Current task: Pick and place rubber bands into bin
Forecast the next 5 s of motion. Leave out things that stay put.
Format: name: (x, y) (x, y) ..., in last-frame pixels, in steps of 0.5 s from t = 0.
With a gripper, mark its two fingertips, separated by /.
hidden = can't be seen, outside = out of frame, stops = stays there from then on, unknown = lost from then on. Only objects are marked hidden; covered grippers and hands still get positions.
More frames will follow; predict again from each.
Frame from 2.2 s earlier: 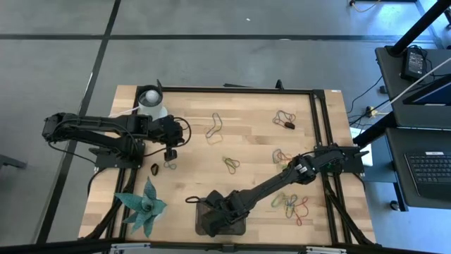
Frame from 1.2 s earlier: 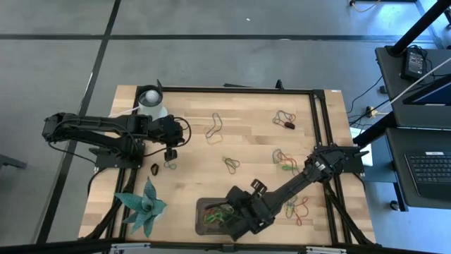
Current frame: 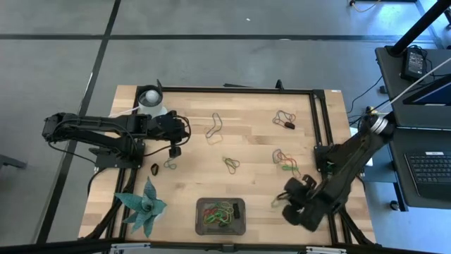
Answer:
dark green rubber band: hidden (291, 206) (291, 206) (291, 206) (290, 205) (290, 202) (291, 197) (282, 193) (242, 199) (209, 210) (209, 214)
robot's right gripper: (286, 198)/(286, 198) (297, 203)/(298, 201) (294, 208)/(294, 205) (294, 208)/(293, 204) (294, 208)/(294, 208) (298, 202)/(298, 202) (306, 193)/(306, 193) (297, 191)/(297, 191) (252, 195)/(252, 195) (214, 206)/(214, 206) (216, 220)/(216, 220)

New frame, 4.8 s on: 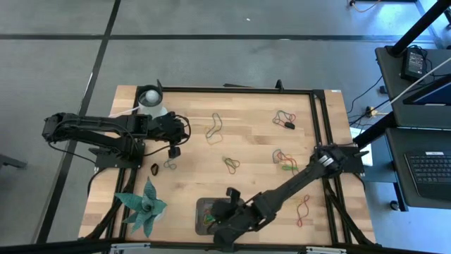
dark green rubber band: (209, 214) hidden hidden (218, 216) stops
robot's left gripper: (189, 137)/(189, 137) (189, 137)/(189, 137) (189, 137)/(189, 137) (189, 137)/(189, 137) (189, 137)/(189, 137) (188, 131)/(188, 131) (188, 131)/(188, 131) (181, 132)/(181, 132) (164, 139)/(168, 142) (151, 157)/(155, 161) (159, 163)/(162, 167)
robot's right gripper: (213, 216)/(213, 216) (217, 220)/(217, 219) (222, 218)/(223, 215) (222, 215)/(225, 209) (237, 203)/(237, 202) (275, 176)/(275, 175) (291, 165)/(291, 165) (290, 155)/(291, 155) (290, 146)/(290, 145) (291, 145)/(291, 144) (291, 141)/(291, 140)

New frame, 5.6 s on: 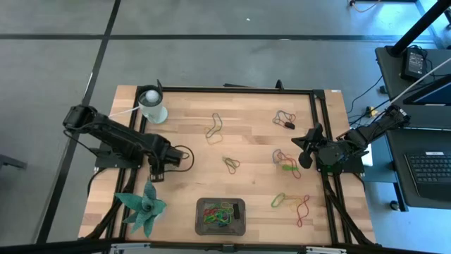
robot's left gripper: (158, 165)/(158, 170) (156, 168)/(156, 172) (161, 174)/(161, 174) (167, 166)/(167, 166) (157, 163)/(157, 169) (154, 162)/(154, 169) (155, 166)/(155, 172) (166, 172)/(166, 172) (185, 171)/(185, 171) (212, 199)/(212, 199) (210, 216)/(210, 216)

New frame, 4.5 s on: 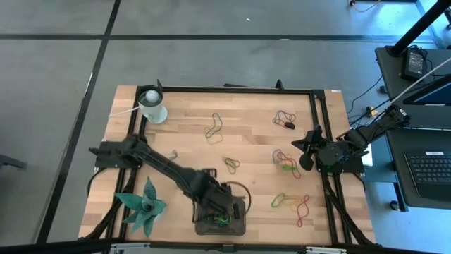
robot's left gripper: (212, 199)/(212, 199) (210, 216)/(210, 216) (209, 214)/(209, 218) (204, 204)/(204, 209) (212, 179)/(212, 180) (219, 172)/(219, 172) (232, 168)/(232, 168) (234, 165)/(234, 165) (213, 165)/(213, 165) (190, 150)/(190, 151) (184, 147)/(184, 147)
robot's right gripper: (292, 144)/(292, 143) (292, 144)/(292, 143) (292, 144)/(292, 143) (292, 144)/(292, 143) (292, 144)/(292, 143) (291, 144)/(292, 144) (291, 145)/(291, 144) (284, 148)/(284, 147) (264, 148)/(264, 148) (241, 154)/(241, 153) (236, 164)/(237, 160)

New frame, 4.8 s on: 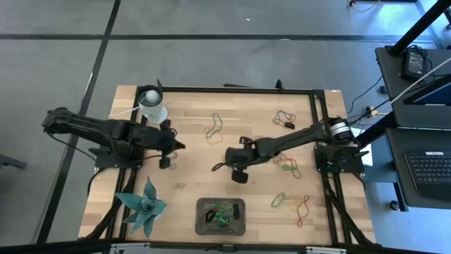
thin red rubber band: hidden (232, 165) (232, 161) (233, 153) (240, 158) (233, 170) (208, 197) (203, 213) (209, 215) stops
robot's right gripper: (234, 162)/(234, 160) (238, 165)/(239, 160) (238, 164)/(238, 164) (237, 147)/(237, 147) (241, 154)/(241, 154) (235, 170)/(235, 170) (204, 198)/(204, 198) (210, 220)/(210, 220) (217, 224)/(217, 224) (219, 220)/(221, 218) (217, 221)/(222, 216)

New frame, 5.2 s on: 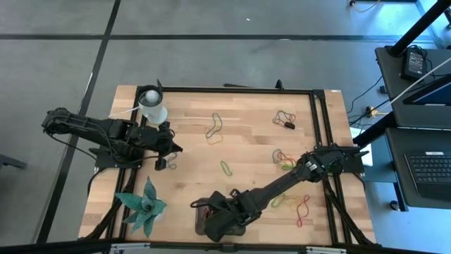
robot's left gripper: (183, 150)/(183, 150) (183, 151)/(183, 151) (188, 139)/(188, 139) (194, 138)/(194, 138) stops
robot's right gripper: (215, 218)/(218, 214) (222, 207)/(222, 207) (241, 186)/(241, 186) (269, 167)/(269, 167) (288, 151)/(289, 150) (291, 155)/(294, 151) (289, 156)/(292, 153) (291, 155)/(291, 154) (291, 148)/(291, 148) (288, 138)/(288, 138) (291, 130)/(291, 130)

